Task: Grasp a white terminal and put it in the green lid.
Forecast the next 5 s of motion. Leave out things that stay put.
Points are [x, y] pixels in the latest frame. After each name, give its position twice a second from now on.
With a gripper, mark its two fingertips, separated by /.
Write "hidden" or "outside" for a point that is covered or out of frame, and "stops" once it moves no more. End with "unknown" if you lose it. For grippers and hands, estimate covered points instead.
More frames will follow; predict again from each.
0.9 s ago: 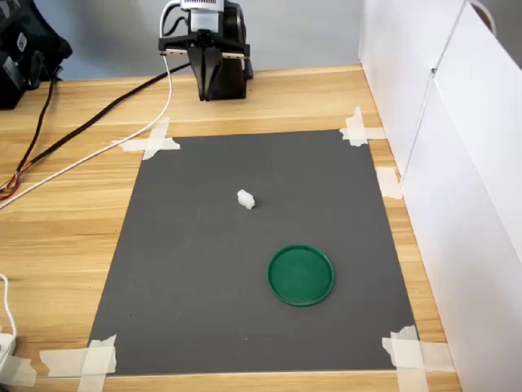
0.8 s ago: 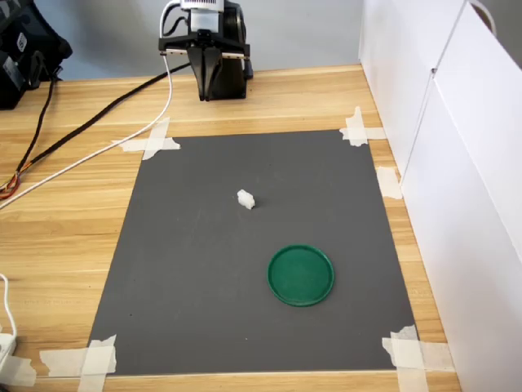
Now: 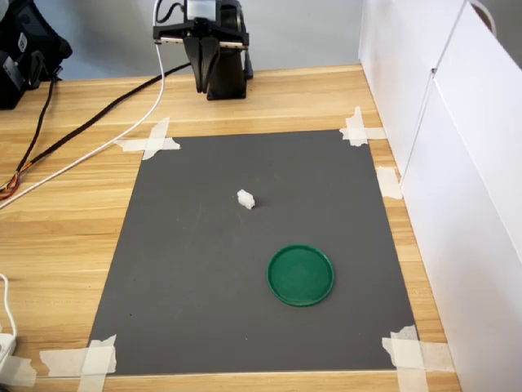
white terminal: [246, 199] [246, 199] [246, 199] [246, 199] [246, 199] [246, 199] [246, 199] [246, 199] [246, 199] [250, 202] [285, 227]
gripper: [200, 92]/[200, 92] [194, 106]/[194, 106] [214, 126]/[214, 126] [228, 129]/[220, 133] [243, 134]/[207, 160] [255, 147]/[227, 176] [256, 170]/[230, 201] [258, 181]/[232, 212] [255, 187]/[237, 210] [248, 195]/[245, 200] [282, 224]/[277, 229]

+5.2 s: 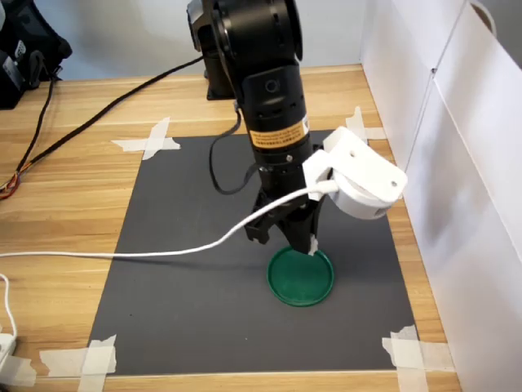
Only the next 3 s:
white terminal: [307, 243] [301, 264] [300, 267] stops
gripper: [305, 239]/[301, 245] [302, 259]/[298, 265] [307, 257]/[290, 280] [307, 189]/[282, 207] [251, 27]/[251, 27] [230, 38]/[230, 38] [230, 77]/[230, 77]

